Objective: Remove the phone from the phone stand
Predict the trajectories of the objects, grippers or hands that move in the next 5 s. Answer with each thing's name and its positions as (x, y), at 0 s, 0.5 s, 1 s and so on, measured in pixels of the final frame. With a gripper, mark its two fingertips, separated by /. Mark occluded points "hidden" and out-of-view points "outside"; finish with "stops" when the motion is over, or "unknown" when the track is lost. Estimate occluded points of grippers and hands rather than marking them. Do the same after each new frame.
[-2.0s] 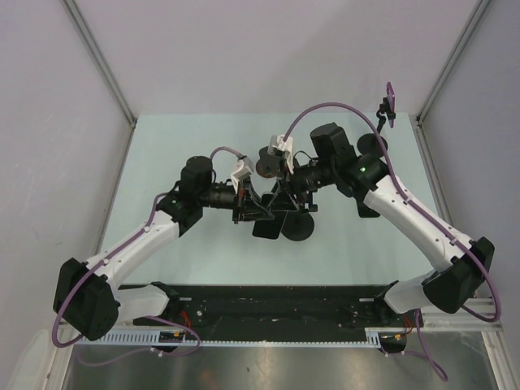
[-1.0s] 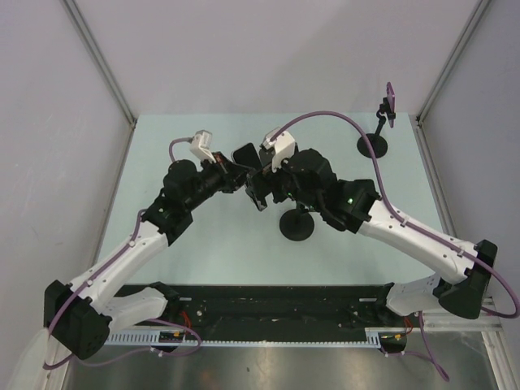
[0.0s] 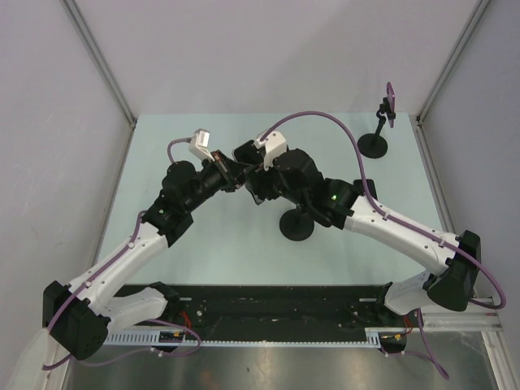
black phone: (255, 164) (256, 164) (271, 157) (317, 165) (352, 185) (344, 201) (343, 199) (344, 196) stops
robot's left gripper: (257, 167)/(258, 167) (259, 167)/(259, 167) (253, 165)/(263, 164) (226, 156)/(249, 160) (213, 173)/(239, 179) (214, 186)/(241, 194) (214, 185)/(241, 193) (214, 185)/(241, 193) (214, 185)/(241, 193) (214, 184)/(241, 192) (221, 187)/(246, 196)
robot's right gripper: (248, 184)/(268, 170) (248, 185)/(272, 169) (256, 184)/(277, 170) (319, 159)/(344, 155) (338, 201)/(360, 201) (331, 212)/(352, 211) (332, 207)/(352, 206) (333, 204)/(354, 203) (333, 204)/(355, 203) (335, 204)/(356, 203) (339, 204)/(361, 204)

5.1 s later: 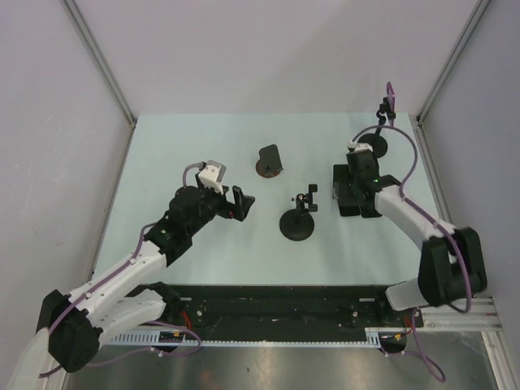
black clamp phone stand: (298, 214) (298, 214) (298, 214) (298, 211) (307, 187) (301, 158) (287, 147) (285, 147) (282, 148) stops
phone stand with round wooden base: (269, 162) (269, 162) (269, 162) (269, 162) (269, 162) (269, 162) (263, 165) (260, 167) stops
robot's left gripper: (230, 188)/(254, 198) (255, 184)/(278, 194) (233, 181)/(259, 188) (222, 184)/(250, 192) (207, 190)/(236, 200) (199, 191)/(228, 199) (195, 190)/(224, 196) stops
robot's right gripper: (338, 192)/(363, 192) (327, 188)/(348, 179) (300, 217)/(313, 201) (304, 211)/(305, 210) (309, 186)/(309, 185) (300, 151)/(301, 150) (281, 146)/(281, 145) (284, 144)/(285, 143) (279, 144)/(280, 143) (270, 149)/(285, 137) (316, 109)/(343, 97)

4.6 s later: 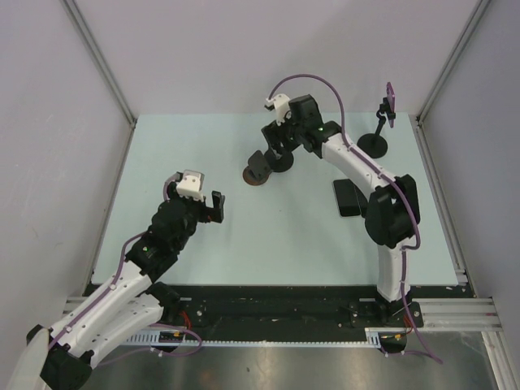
purple phone: (391, 104) (391, 104) (389, 104) (384, 104) (357, 114) (317, 137) (295, 169) (282, 186) (280, 186) (278, 188) (276, 191)
black clamp phone stand: (375, 131) (375, 131) (374, 131) (370, 131) (342, 140) (303, 163) (287, 193) (278, 209) (277, 210) (277, 210) (277, 214)
robot's left gripper: (193, 189)/(223, 195) (192, 189)/(221, 195) (191, 189)/(220, 194) (191, 189)/(219, 194) (189, 189)/(218, 194) (193, 189)/(221, 195) (215, 184)/(241, 194) (230, 186)/(254, 198) (235, 186)/(258, 197) (240, 184)/(264, 194) (241, 182)/(265, 191)
robot's right gripper: (271, 149)/(289, 135) (346, 100)/(377, 92) (390, 94)/(419, 93) (387, 97)/(394, 97) (356, 102)/(357, 101) (320, 127)/(321, 127) (294, 161)/(295, 161) (275, 178)/(289, 173) (273, 187)/(297, 169) (276, 213)/(292, 193) (263, 221)/(276, 201)

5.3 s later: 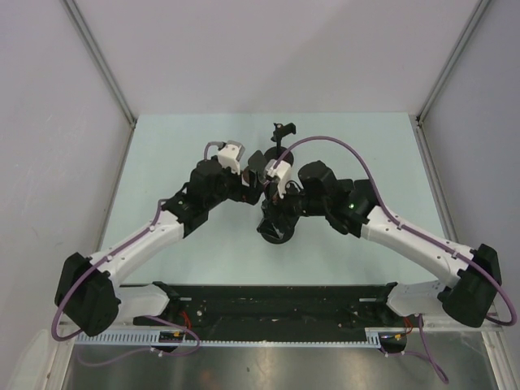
purple phone: (275, 193) (275, 195) (275, 195) (275, 195) (275, 195) (275, 195) (275, 195) (275, 197) (277, 198) (282, 194) (287, 189)
robot's left gripper: (240, 177)/(265, 186) (224, 170)/(250, 181) (225, 176)/(250, 188) (226, 177)/(250, 189) (232, 181)/(255, 196) (249, 197)/(268, 213) (261, 199)/(271, 206) (266, 204)/(267, 205) (261, 206)/(262, 207) (255, 202)/(265, 212) (245, 194)/(263, 209)
robot's right gripper: (258, 227)/(271, 206) (270, 188)/(295, 166) (259, 181)/(283, 160) (258, 190)/(281, 171) (261, 192)/(279, 176) (261, 191)/(279, 176) (261, 191)/(279, 176) (261, 191)/(279, 176) (263, 197)/(276, 181) (261, 201)/(271, 185) (265, 194)/(275, 177)

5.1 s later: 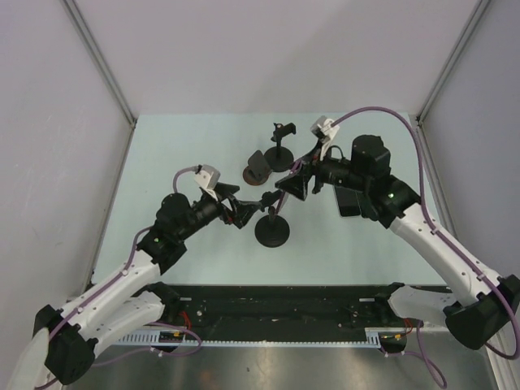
purple phone: (288, 188) (325, 182) (325, 192) (321, 200) (321, 202) (322, 202) (326, 202) stops
robot's left gripper: (240, 188)/(260, 202) (204, 178)/(232, 188) (194, 184)/(224, 194) stops
robot's right gripper: (276, 182)/(288, 166) (322, 166)/(343, 163) (317, 188)/(337, 187) (307, 192)/(326, 187) (310, 194)/(330, 190) (309, 191)/(332, 187) (315, 192)/(338, 185) (312, 193)/(335, 185) (299, 181)/(318, 169) (279, 199)/(292, 184) (277, 193)/(277, 192)

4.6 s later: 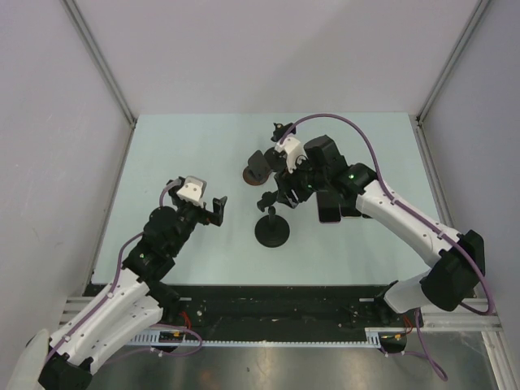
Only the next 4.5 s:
black clamp phone stand: (272, 221) (264, 219) (240, 193) (236, 181) stops
robot's left gripper: (196, 185)/(225, 196) (192, 183)/(221, 194) (177, 180)/(209, 189) (174, 182)/(206, 190) (172, 178)/(205, 186) (156, 169)/(190, 169) (107, 158)/(146, 150) (46, 177)/(91, 166) (28, 193)/(73, 181) (28, 193)/(73, 181)
robot's right gripper: (278, 199)/(289, 187) (271, 192)/(271, 192) (244, 164)/(245, 164) (241, 152)/(242, 152) (234, 157)/(248, 144) (297, 120)/(324, 109) (414, 120)/(454, 129) (444, 124)/(489, 139) (441, 119)/(485, 134) (437, 120)/(479, 135)

